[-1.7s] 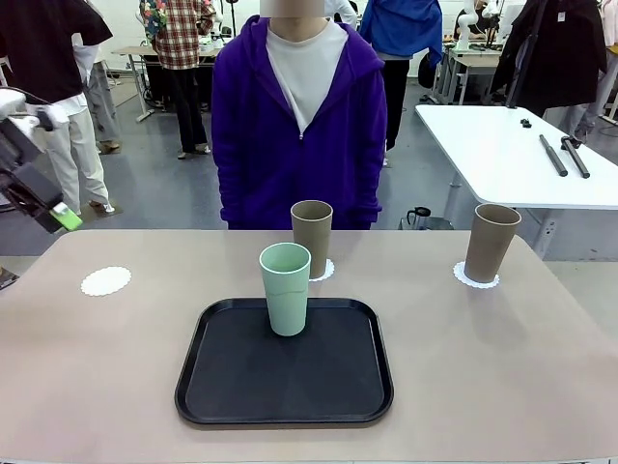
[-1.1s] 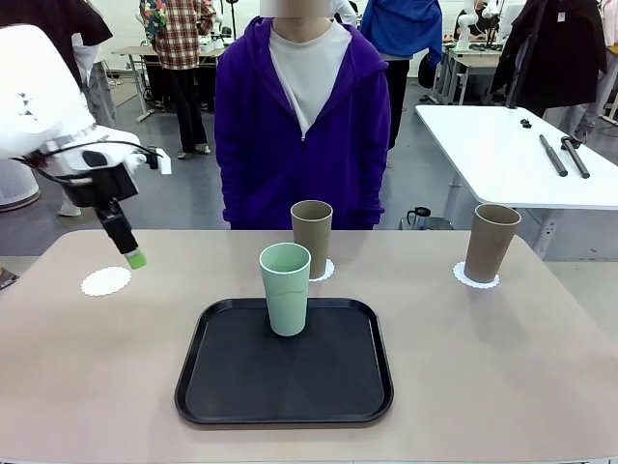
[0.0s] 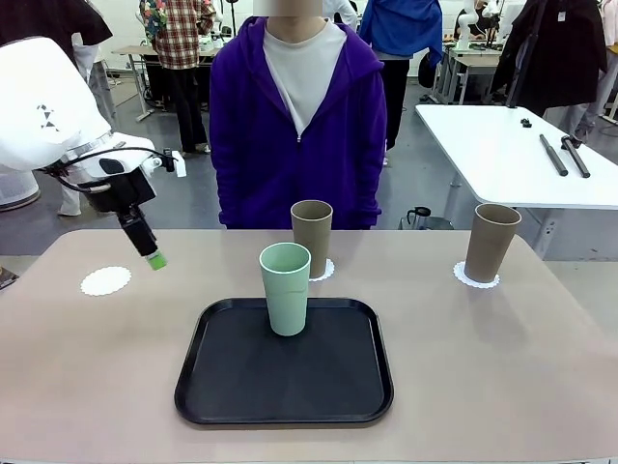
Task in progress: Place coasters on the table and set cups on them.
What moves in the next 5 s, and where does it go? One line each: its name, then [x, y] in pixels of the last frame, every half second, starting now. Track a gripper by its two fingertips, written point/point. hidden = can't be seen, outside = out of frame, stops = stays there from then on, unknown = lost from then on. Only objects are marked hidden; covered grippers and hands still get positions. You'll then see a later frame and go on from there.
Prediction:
robot's left gripper: [167, 262]/[159, 240] [216, 217]/[213, 194] [206, 258]/[211, 238] [226, 294]/[236, 271] [226, 295]/[235, 272] [235, 306]/[245, 280] [247, 298]/[258, 274] [261, 305]/[273, 281] [266, 307]/[279, 282] [277, 309]/[290, 285] [288, 316]/[302, 292]

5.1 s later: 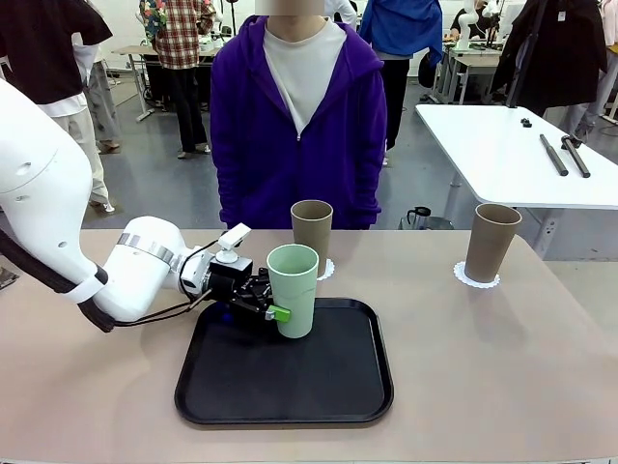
light green cup: [294, 289] [295, 288] [281, 246] [267, 204] [241, 196] [185, 192] [93, 189] [57, 179] [64, 183] [65, 186] [71, 199]
robot's left gripper: [290, 318]/[304, 293] [307, 309]/[310, 304] [295, 312]/[308, 289] [271, 233]/[278, 215] [260, 215]/[266, 200] [196, 224]/[204, 205] [105, 218]/[110, 197] [69, 200]/[68, 188] [86, 206]/[83, 196] [83, 203]/[79, 194] [88, 222]/[89, 210]

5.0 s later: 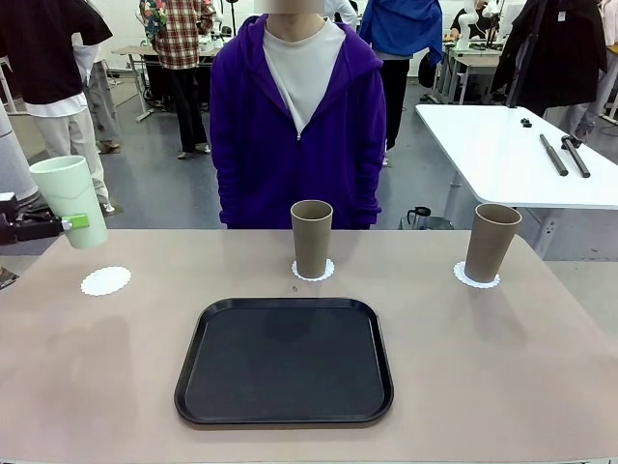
light green cup: [71, 199] [81, 226] [88, 235] [91, 244] [91, 246] stops
robot's left gripper: [88, 222]/[89, 210] [95, 247]/[100, 233] [100, 257]/[105, 241] [103, 266]/[108, 249] [102, 268]/[108, 251] [102, 270]/[108, 254] [99, 273]/[107, 253] [98, 274]/[106, 254] [96, 278]/[105, 258] [94, 283]/[103, 263] [85, 286]/[96, 267]

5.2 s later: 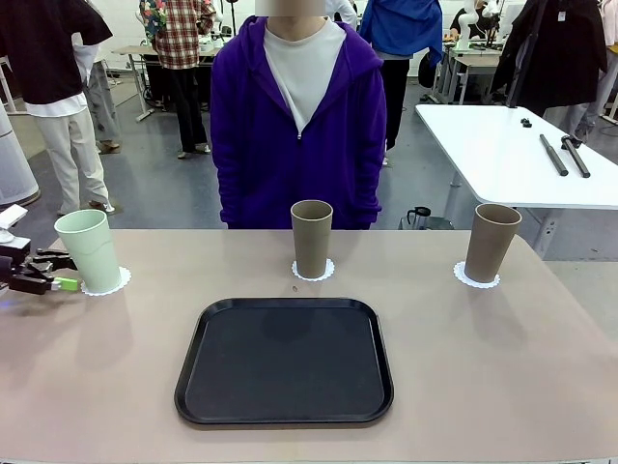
robot's left gripper: [77, 286]/[88, 267] [46, 268]/[46, 251] [17, 248]/[8, 232] [25, 237]/[9, 217] [25, 239]/[8, 219] [26, 239]/[9, 219] [28, 270]/[2, 256] [27, 285]/outside outside outside outside

